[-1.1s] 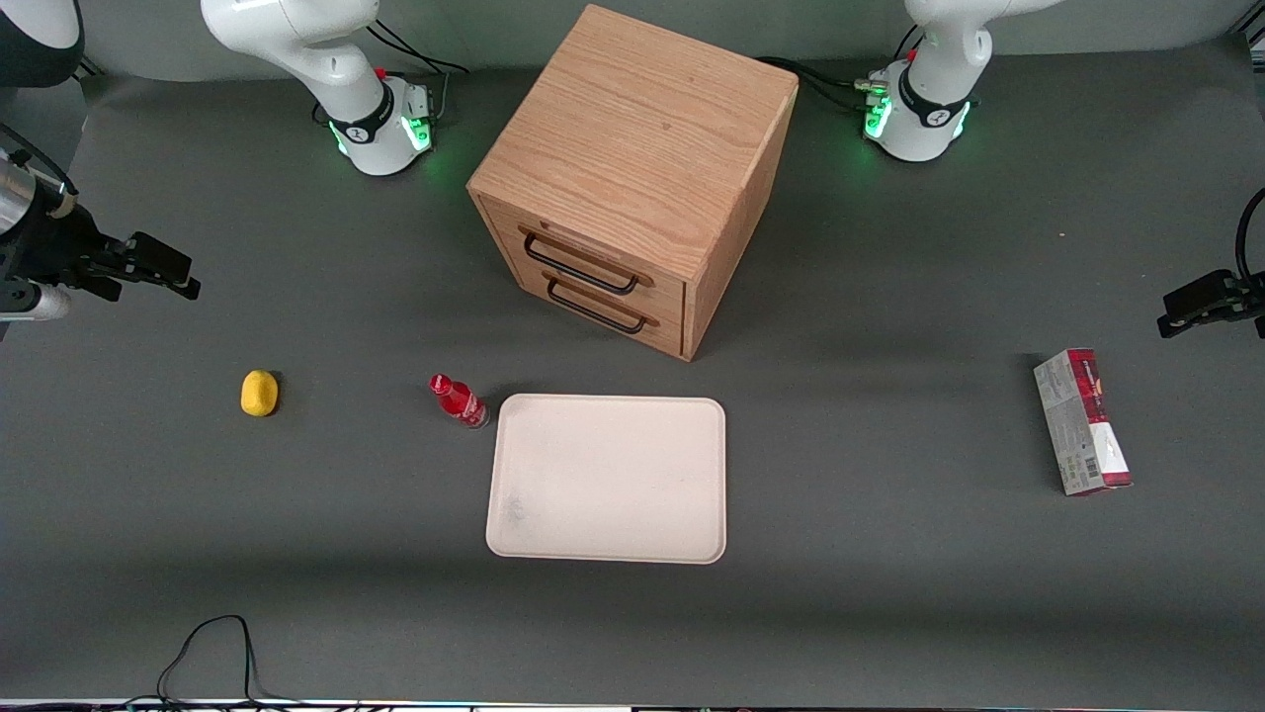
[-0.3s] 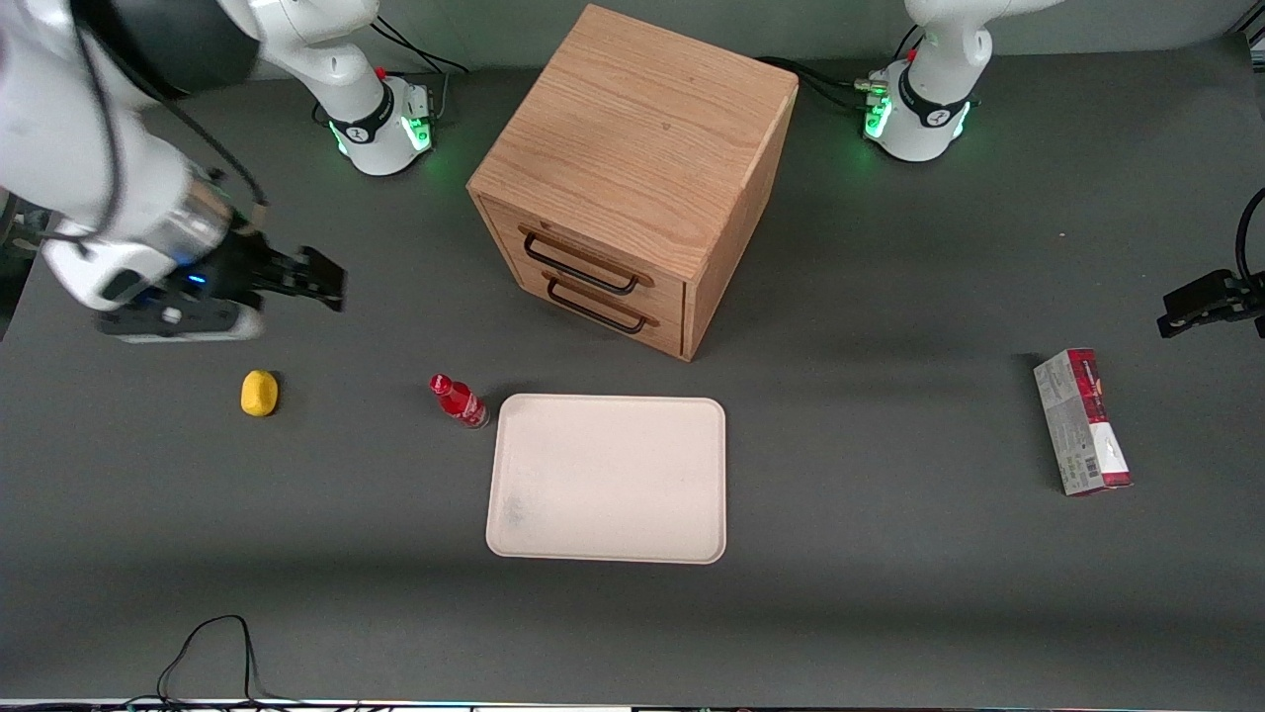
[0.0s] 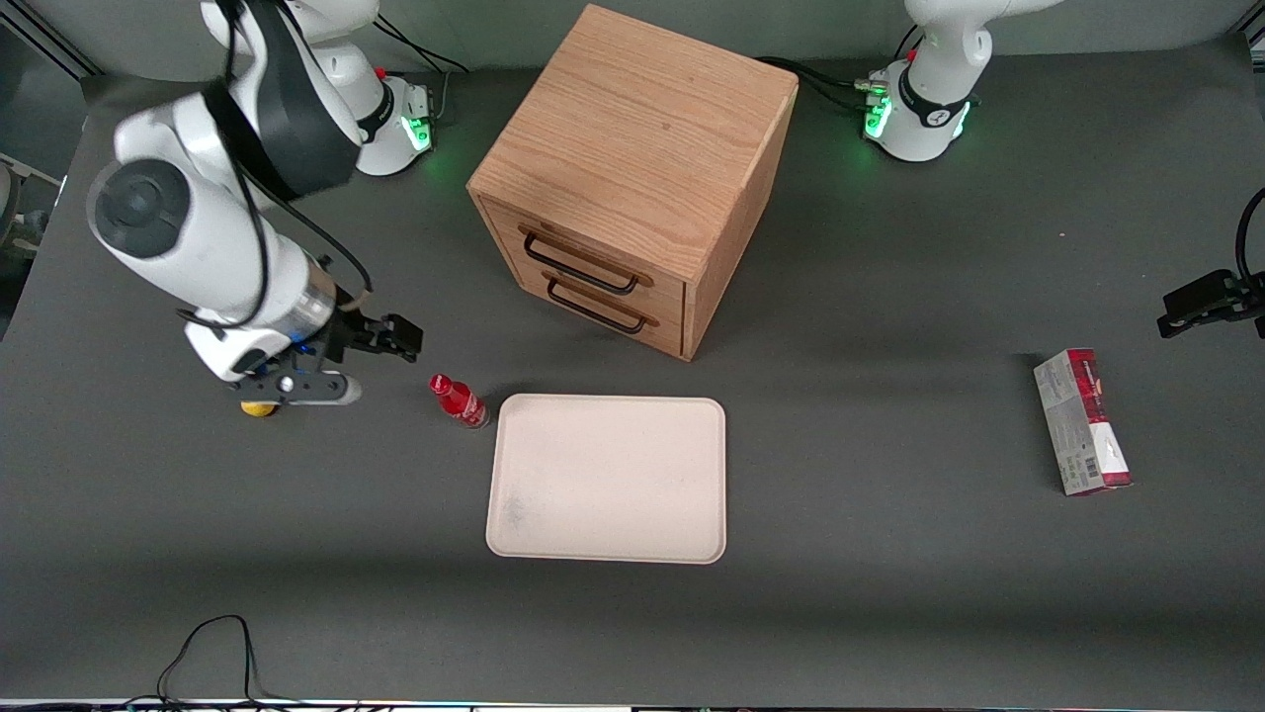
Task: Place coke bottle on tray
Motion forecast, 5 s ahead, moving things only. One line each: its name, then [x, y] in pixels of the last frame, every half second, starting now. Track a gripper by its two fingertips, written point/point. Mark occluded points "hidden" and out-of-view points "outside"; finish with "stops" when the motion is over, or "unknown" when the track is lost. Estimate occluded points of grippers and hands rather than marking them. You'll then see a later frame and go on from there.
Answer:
red coke bottle: [459, 401] [459, 401] [459, 402] [454, 405] [426, 414] [435, 444] [494, 508] [506, 517] stops
gripper: [345, 356]/[413, 356] [402, 379]/[460, 379] [425, 388]/[474, 388] [440, 392]/[462, 392] [395, 393]/[421, 393] [390, 417]/[419, 416] [470, 500]/[496, 497] [487, 510]/[511, 506] [492, 505]/[520, 501] [446, 503]/[512, 494] [285, 423]/[355, 422]

